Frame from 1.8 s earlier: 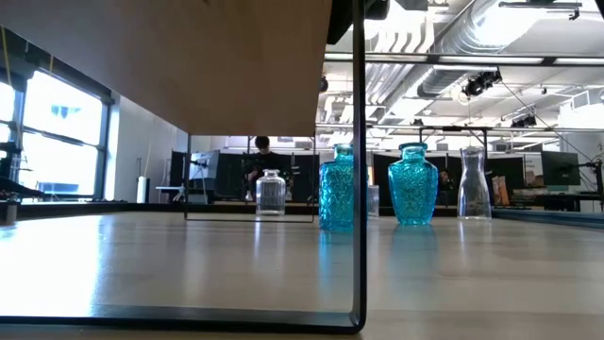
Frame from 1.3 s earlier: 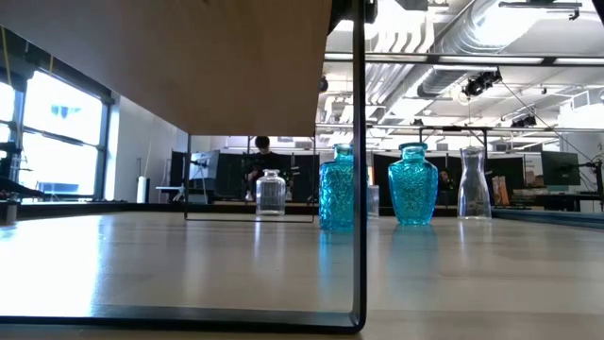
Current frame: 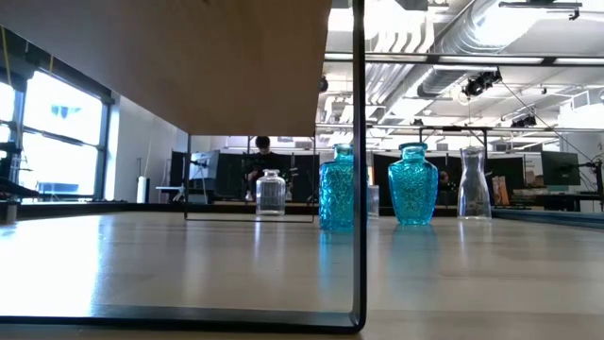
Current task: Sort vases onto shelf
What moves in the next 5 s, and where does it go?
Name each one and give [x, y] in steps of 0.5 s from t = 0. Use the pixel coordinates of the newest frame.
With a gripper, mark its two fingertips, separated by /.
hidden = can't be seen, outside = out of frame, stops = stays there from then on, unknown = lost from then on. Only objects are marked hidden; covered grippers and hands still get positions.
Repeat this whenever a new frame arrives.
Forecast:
robot's left gripper: [231, 61]/[231, 61] [234, 58]/[234, 58] [235, 59]/[235, 59] [241, 50]/[241, 50] [244, 44]/[244, 44] [244, 43]/[244, 43] [242, 45]/[242, 45] stops
robot's right gripper: outside outside outside outside outside outside outside outside [237, 23]/[249, 30] [236, 0]/[256, 13] [252, 12]/[270, 21]

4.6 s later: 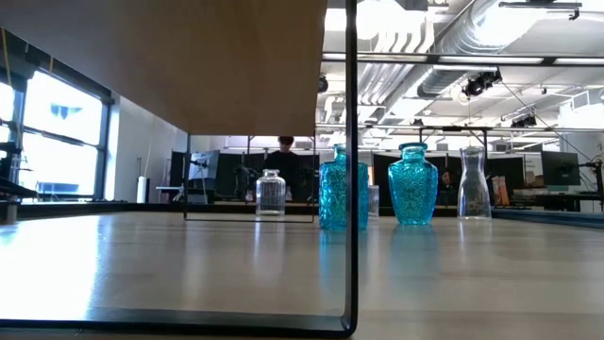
robot's left gripper: [241, 47]/[241, 47] [241, 52]/[241, 52] [255, 61]/[255, 61] [251, 55]/[251, 55] [245, 52]/[245, 52] [238, 50]/[238, 50] [224, 51]/[224, 51] [222, 45]/[222, 45] [222, 45]/[222, 45] [216, 21]/[216, 21] outside
robot's right gripper: [244, 2]/[263, 14] [251, 15]/[269, 24] [246, 13]/[264, 22] [245, 15]/[263, 24] [249, 18]/[257, 22] [224, 2]/[224, 3] outside outside outside outside outside

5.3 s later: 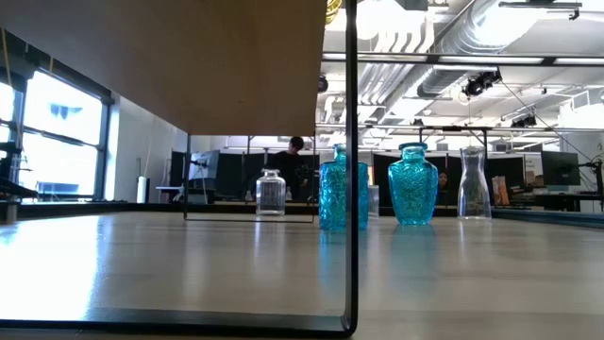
robot's right gripper: outside outside outside outside outside outside [260, 6]/[260, 6] outside outside outside [190, 14]/[190, 14]

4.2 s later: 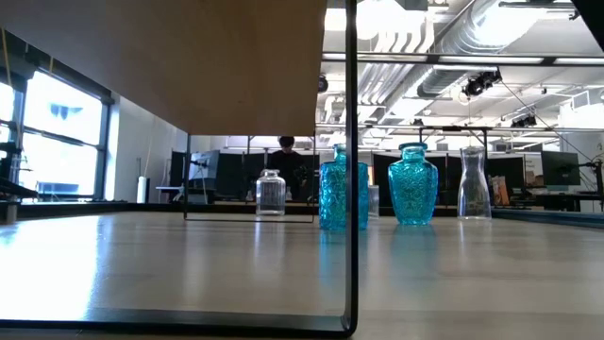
yellow glass vase: hidden hidden hidden hidden hidden [459, 167] [578, 202] [570, 202] [583, 202] [602, 201] [601, 201]
robot's right gripper: outside outside [193, 20]/[193, 20] [197, 30]/[197, 30] [187, 17]/[187, 17] [183, 11]/[183, 11] [199, 23]/[199, 23] outside [367, 10]/[367, 10] [473, 101]/[473, 101] [518, 81]/[518, 81]

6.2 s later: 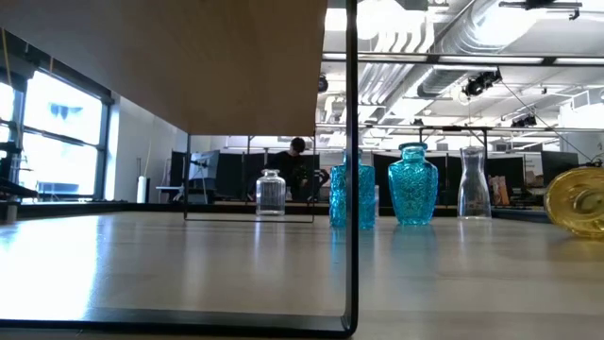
yellow glass vase: [587, 202] [585, 202] [582, 202] [569, 202] [581, 202] [596, 202] [574, 202] [585, 202] [588, 202] [574, 202] [593, 202]
robot's right gripper: [525, 14]/[525, 14] outside [595, 74]/[595, 74] [553, 112]/[553, 112] [557, 123]/[557, 123] [559, 126]/[555, 128] [561, 160]/[541, 152] [572, 190]/[551, 177] [591, 192]/[572, 176] [554, 189]/[542, 172] [588, 199]/[570, 181]

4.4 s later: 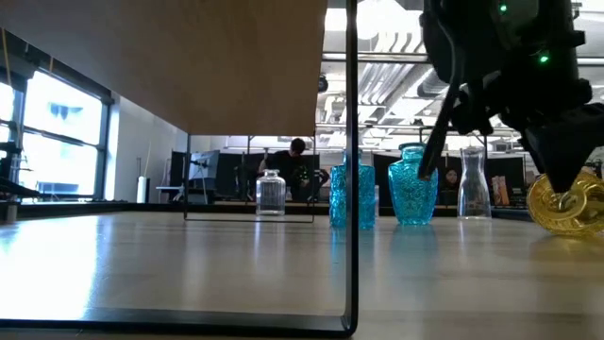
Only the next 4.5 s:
yellow glass vase: [570, 202] [591, 202] [601, 201] stops
robot's right gripper: [561, 189]/[548, 172] [582, 198]/[565, 180] outside/[597, 175] outside outside outside outside outside [570, 152]/[570, 152] [567, 164]/[553, 150]

